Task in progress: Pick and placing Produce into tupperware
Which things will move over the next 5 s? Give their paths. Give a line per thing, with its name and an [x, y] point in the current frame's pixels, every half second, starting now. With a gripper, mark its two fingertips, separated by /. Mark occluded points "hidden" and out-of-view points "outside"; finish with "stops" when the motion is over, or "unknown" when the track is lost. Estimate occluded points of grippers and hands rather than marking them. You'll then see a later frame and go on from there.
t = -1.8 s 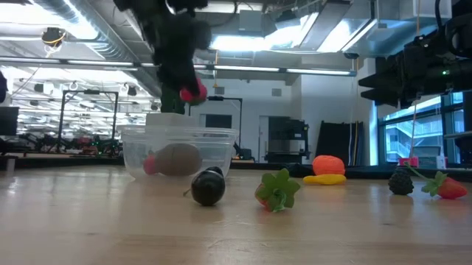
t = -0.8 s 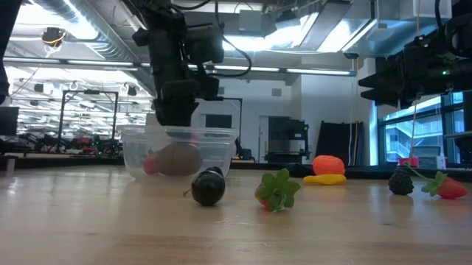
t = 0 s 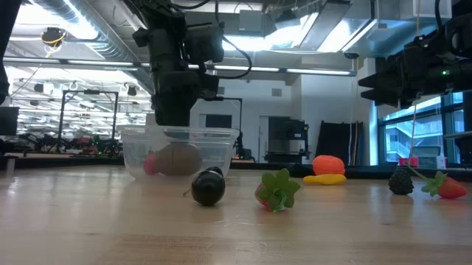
robot's left gripper: [180, 152]/[185, 147] [191, 81]/[189, 65] [166, 74]/[162, 58] [104, 79]/[56, 26] [54, 104]/outside [33, 156]/outside outside outside outside outside outside

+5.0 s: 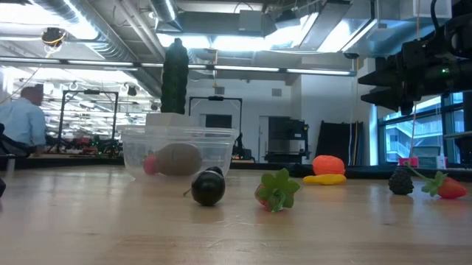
robot's left gripper: outside outside outside outside outside [105, 107]/[102, 106] [199, 81]/[200, 79] [203, 121]/[204, 120] [201, 133]/[204, 132] [200, 134]/[205, 132] [212, 107]/[209, 91]

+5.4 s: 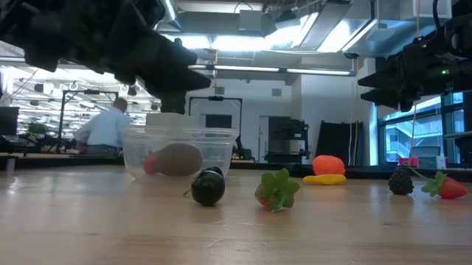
dark cherry: [208, 188] [208, 188] [208, 188] [208, 188] [208, 188] [208, 188] [208, 188] [200, 167] [186, 132] [176, 104] hidden
robot's left gripper: [210, 82]/[197, 60] [213, 124]/[188, 107] [228, 166]/[191, 159] [225, 172]/[193, 169] [227, 189]/[203, 188] [225, 190]/[203, 189] [223, 191]/[209, 190] [221, 191]/[211, 190] [209, 109]/[201, 102] [184, 114]/[184, 113] [186, 128]/[188, 128]

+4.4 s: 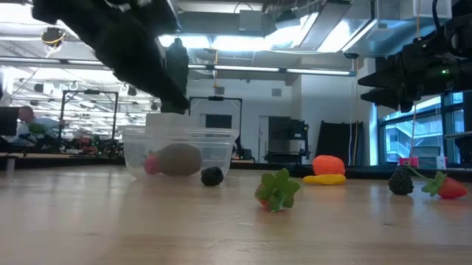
clear plastic tupperware: [178, 152] [178, 152] [178, 152] [178, 152] [181, 153] [185, 154] [190, 152] [198, 149] [206, 146] [208, 149] [211, 152]
brown kiwi: [178, 160] [178, 160] [178, 160] [178, 160] [180, 160] [185, 160] [189, 159] [196, 158] [202, 157] [204, 158] [206, 159]
robot's left gripper: [186, 104]/[186, 103] [186, 128]/[188, 128] [186, 128]/[189, 127] [199, 115]/[207, 108] [212, 108]/[204, 98] [229, 123]/[215, 121] [223, 98]/[201, 86] [203, 175]/[199, 184] [206, 168]/[203, 176] [224, 154]/[223, 161] [224, 157]/[225, 164]

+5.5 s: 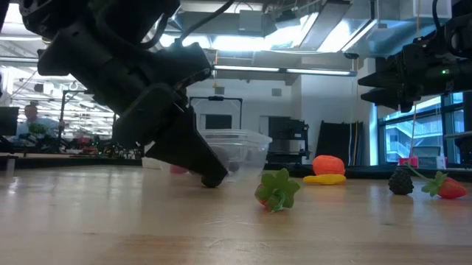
blackberry: [212, 177] [212, 177] hidden hidden [212, 177] [210, 134] [211, 111] [213, 120] hidden hidden hidden
robot's left gripper: [221, 168]/[225, 175] [217, 168]/[223, 175] [218, 178]/[224, 186] [217, 180]/[223, 187] [217, 180]/[219, 183] [214, 148]/[216, 148] [216, 111]/[219, 111] [215, 123]/[220, 123] [214, 123]/[221, 122] [204, 92]/[208, 90] [164, 78]/[159, 68]

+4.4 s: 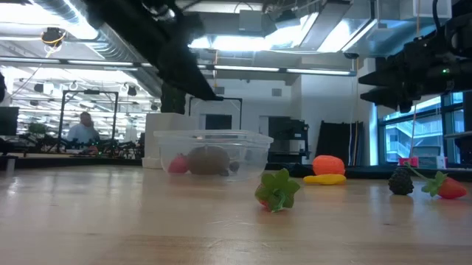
robot's left gripper: [211, 101]/[217, 100] [173, 75]/[170, 64] [146, 89]/[140, 80] stops
robot's right gripper: [358, 80]/[360, 96] [360, 76]/[358, 92] [360, 74]/[358, 92] [359, 69]/[358, 94] [360, 66]/[358, 91] [361, 64]/[358, 90] [365, 51]/[357, 78] [357, 53]/[355, 76] [315, 47]/[320, 75] [310, 101]/[320, 116] [316, 152]/[330, 156]

